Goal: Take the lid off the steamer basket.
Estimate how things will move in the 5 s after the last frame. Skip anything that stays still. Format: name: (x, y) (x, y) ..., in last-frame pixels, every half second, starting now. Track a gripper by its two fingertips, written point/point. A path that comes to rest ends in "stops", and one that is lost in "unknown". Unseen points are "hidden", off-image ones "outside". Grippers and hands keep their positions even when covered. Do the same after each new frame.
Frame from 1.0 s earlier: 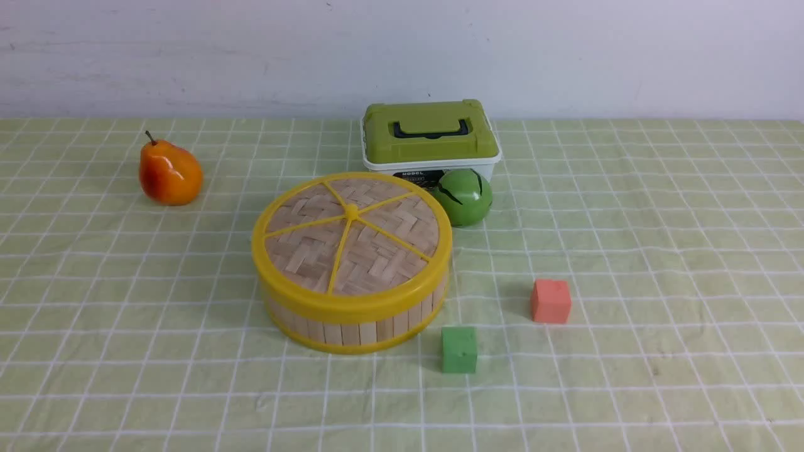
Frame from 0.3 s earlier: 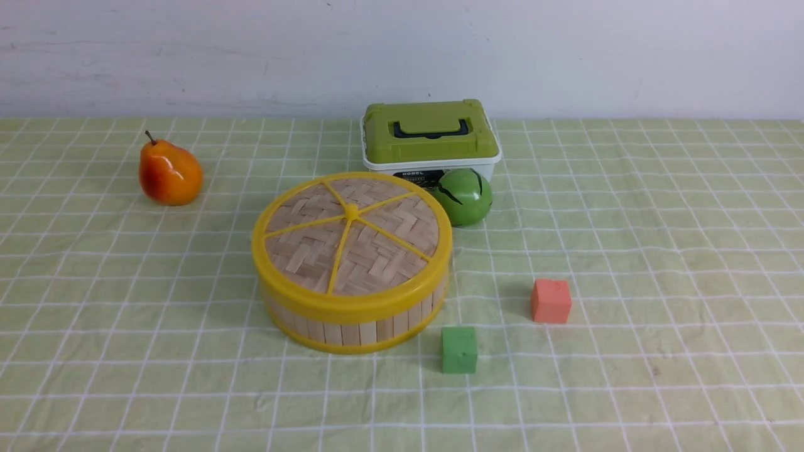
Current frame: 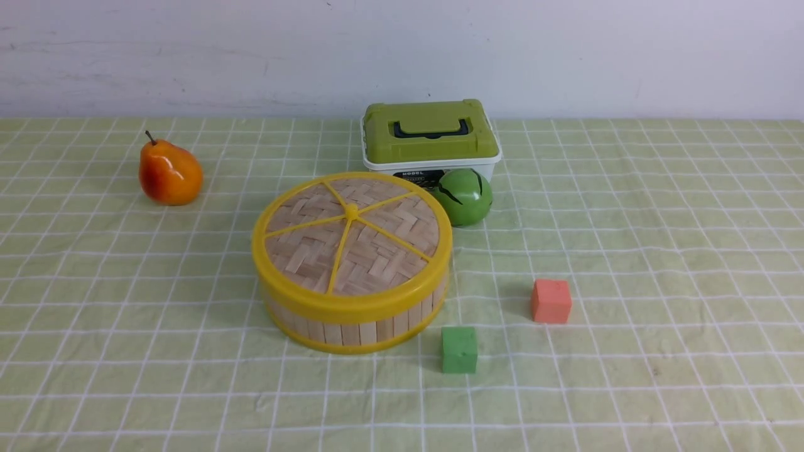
woven bamboo steamer lid with yellow rim: (352, 242) (352, 242) (352, 242) (352, 242) (352, 242) (352, 242) (352, 242) (311, 245) (208, 251) (158, 266) (165, 271)
robot's left gripper: outside outside outside outside (212, 117)/(212, 117) (349, 171)/(357, 171) (352, 206)/(380, 214) (357, 204)/(367, 207) (106, 102)/(120, 103) (161, 230)/(173, 228) (147, 204)/(178, 197)

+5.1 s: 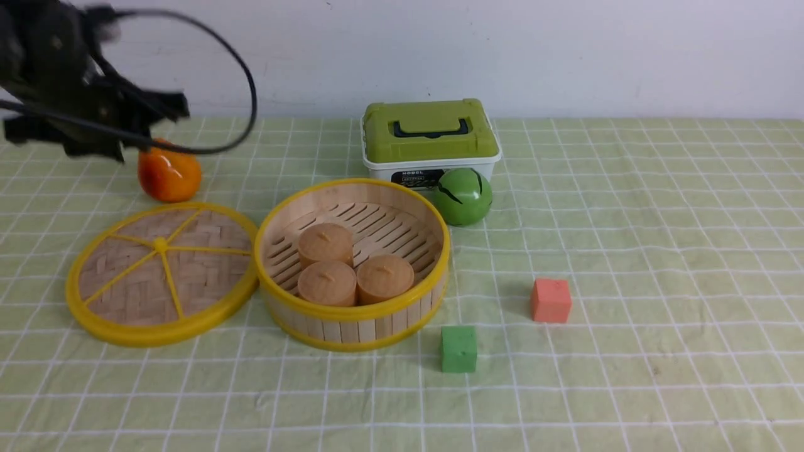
robot's left gripper: (132, 149)/(158, 143) outside outside outside outside outside stops

